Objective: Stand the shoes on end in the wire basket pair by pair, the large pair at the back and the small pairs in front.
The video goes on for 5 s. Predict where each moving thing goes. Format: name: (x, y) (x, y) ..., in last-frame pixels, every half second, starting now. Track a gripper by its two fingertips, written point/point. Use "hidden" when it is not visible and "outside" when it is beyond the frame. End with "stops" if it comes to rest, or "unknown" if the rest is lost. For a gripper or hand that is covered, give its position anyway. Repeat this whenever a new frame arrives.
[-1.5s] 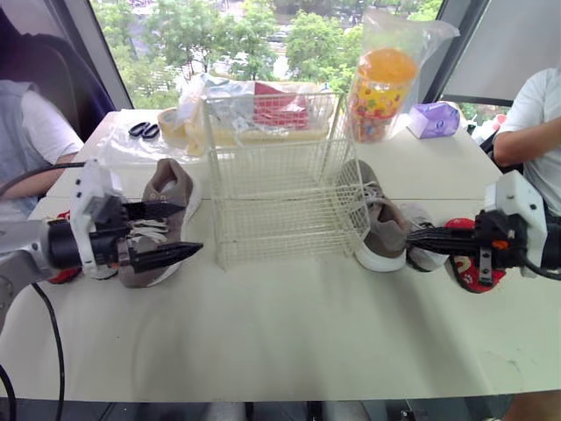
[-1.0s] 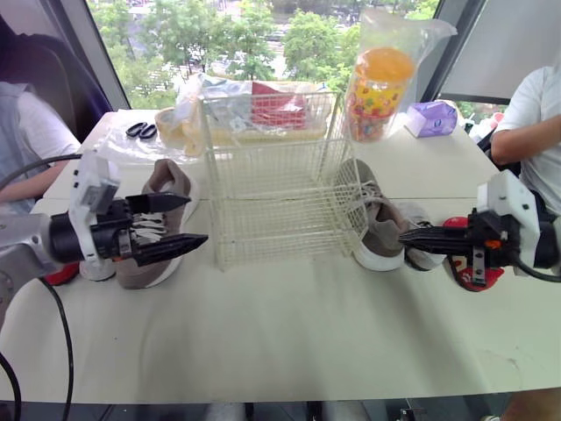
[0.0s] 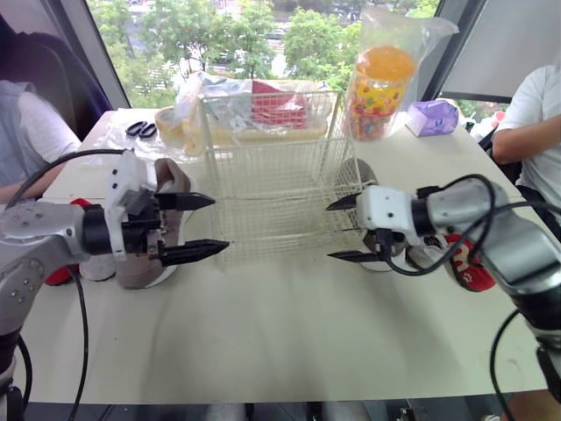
white wire basket: (280, 181) (278, 182) (275, 184) (271, 185) (268, 185) (273, 182) stops
large grey sneaker: (370, 217) (370, 217) (370, 217) (367, 216) (363, 216) (367, 215) (367, 215) (367, 215) (369, 211) (358, 193) (323, 166)
left gripper: (231, 244)/(216, 201) (233, 244)/(218, 201) (236, 244)/(220, 202) (237, 242)/(221, 201) (239, 239)/(221, 198) (244, 234)/(227, 194) (252, 229)/(237, 190) (253, 232)/(239, 192) (251, 232)/(236, 191) (244, 214)/(229, 178) (229, 178)/(216, 155)
right gripper: (327, 254)/(325, 209) (317, 255)/(318, 224) (307, 255)/(310, 239) (299, 255)/(302, 246) (295, 246)/(300, 230) (322, 216)/(338, 175) (388, 222)/(428, 211) (375, 223)/(402, 217) (380, 223)/(393, 217) (381, 212)/(390, 204) (363, 186)/(369, 174)

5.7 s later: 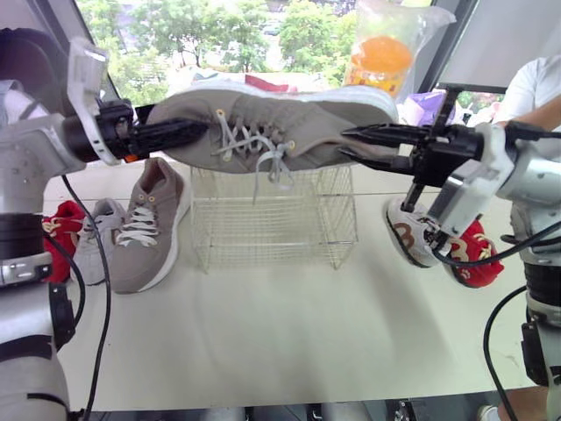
large grey sneaker: (273, 128) (273, 132) (285, 71) (299, 68) (303, 71) (310, 54) (326, 9) (317, 75) (312, 109) (314, 116) (318, 117)
left gripper: (209, 127)/(197, 123) (218, 139)/(206, 134) (221, 106)/(211, 108) (236, 114)/(225, 115) (238, 121)/(228, 121) (231, 130)/(218, 127) (215, 145)/(194, 137) (224, 156)/(202, 145) (230, 161)/(207, 148) (204, 145)/(171, 134) (156, 164)/(122, 154)
right gripper: (337, 148)/(340, 132) (332, 146)/(343, 103) (354, 122)/(365, 99) (325, 74)/(336, 71) (324, 44)/(334, 46) (341, 21)/(347, 25) (366, 0)/(369, 0) (318, 72)/(328, 56) (311, 117)/(322, 80) (348, 130)/(354, 78) (347, 172)/(340, 111)

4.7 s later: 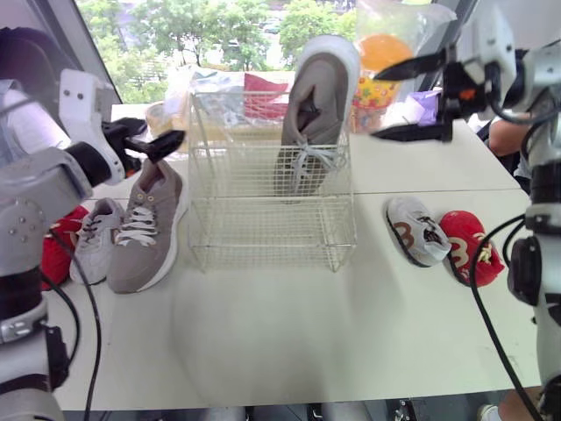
white wire basket: (273, 182) (273, 182) (273, 182) (273, 182) (273, 182) (273, 182) (285, 182) (280, 182) stops
large grey sneaker: (316, 117) (318, 117) (318, 117) (318, 117) (318, 117) (318, 117) (331, 117) (325, 117) stops
large grey sneaker: (151, 227) (151, 227) (151, 227) (151, 226) (154, 218) (142, 151) (162, 2) (272, 13) (260, 38) (259, 84) (256, 107)
small white sneaker: (96, 241) (96, 241) (96, 241) (97, 241) (99, 239) (102, 238) (112, 234) (107, 235) stops
left gripper: (185, 133)/(146, 124) (148, 179)/(116, 168) (155, 201)/(127, 185) (158, 208)/(134, 193) (154, 204)/(134, 190) (130, 141)/(111, 129) outside (251, 11)/(233, 9) (251, 41)/(232, 40) (253, 111)/(235, 110) (259, 130)/(226, 129)
right gripper: (369, 134)/(373, 78) (338, 187)/(327, 124) (331, 195)/(319, 133) (328, 198)/(317, 136) (327, 196)/(319, 134) (325, 192)/(320, 130) (323, 188)/(320, 127) (328, 195)/(339, 136) (325, 195)/(337, 137) stops

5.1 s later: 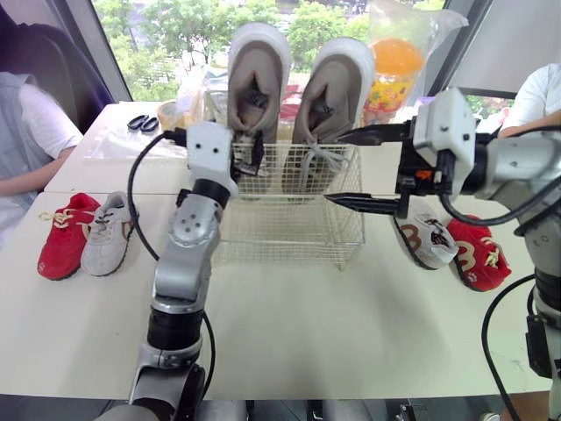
small white sneaker: (423, 234) (423, 234) (421, 233) (421, 232) (422, 225) (442, 55) (316, 108) (288, 134) (288, 143) (296, 144) (307, 127)
left gripper: (260, 132)/(224, 130) (251, 142)/(211, 123) (266, 188)/(246, 153) (269, 213)/(256, 173) (268, 212)/(255, 173) (260, 156)/(247, 123) (258, 137)/(247, 110) (261, 145)/(247, 117) (264, 150)/(249, 132) (268, 150)/(253, 140) (276, 139)/(262, 136)
right gripper: (323, 196)/(336, 139) (355, 184)/(373, 129) (398, 220)/(423, 193) (419, 241)/(436, 222) (423, 235)/(434, 218) (442, 80)/(457, 61) (352, 135)/(351, 102) (333, 155)/(323, 123) (332, 160)/(321, 129) (330, 163)/(353, 96) (329, 139)/(341, 138)

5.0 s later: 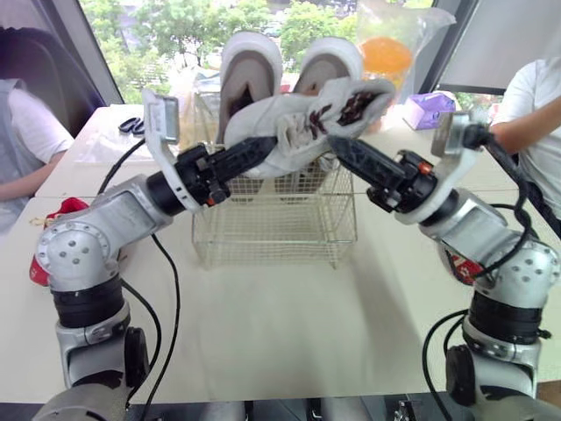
small white sneaker: (307, 127) (300, 109) (285, 116) (325, 144) (323, 138) (320, 153) (317, 168) (315, 182) stops
left gripper: (276, 139)/(262, 136) (272, 129)/(259, 128) (267, 147)/(253, 140) (245, 192)/(223, 166) (254, 198)/(231, 170) (238, 191)/(210, 165) (223, 183)/(190, 160) (207, 175)/(170, 154) (115, 209)/(88, 201) (123, 220)/(94, 212) (119, 224)/(93, 217)
right gripper: (329, 139)/(341, 138) (331, 90)/(342, 86) (309, 95)/(319, 89) (337, 139)/(346, 126) (337, 131)/(347, 105) (343, 149)/(349, 113) (348, 166)/(351, 120) (353, 184)/(353, 127) (340, 227)/(323, 168) (337, 227)/(322, 168) (340, 227)/(328, 167)

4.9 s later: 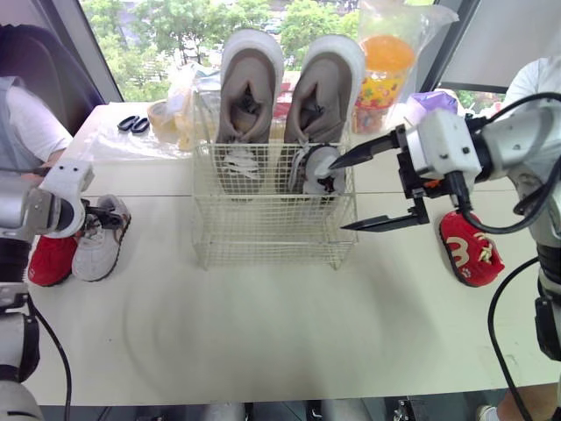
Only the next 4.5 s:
small white sneaker: (100, 239) (102, 237) (159, 79) (191, 105) (211, 125) (224, 152) (229, 177) stops
left gripper: (121, 223)/(93, 216) (109, 231)/(93, 221) (160, 77)/(140, 77) (195, 110)/(174, 110) (215, 133)/(195, 137) (229, 159)/(207, 166) (246, 197)/(199, 184) (254, 208)/(221, 183) (262, 219)/(243, 182) (269, 230)/(265, 182)
right gripper: (340, 227)/(328, 168) (341, 225)/(329, 166) (341, 221)/(331, 162) (333, 217)/(324, 160) (332, 217)/(322, 161) (333, 219)/(323, 164) (333, 222)/(322, 168) (379, 229)/(375, 191) (425, 236)/(428, 215) (471, 243)/(481, 239)

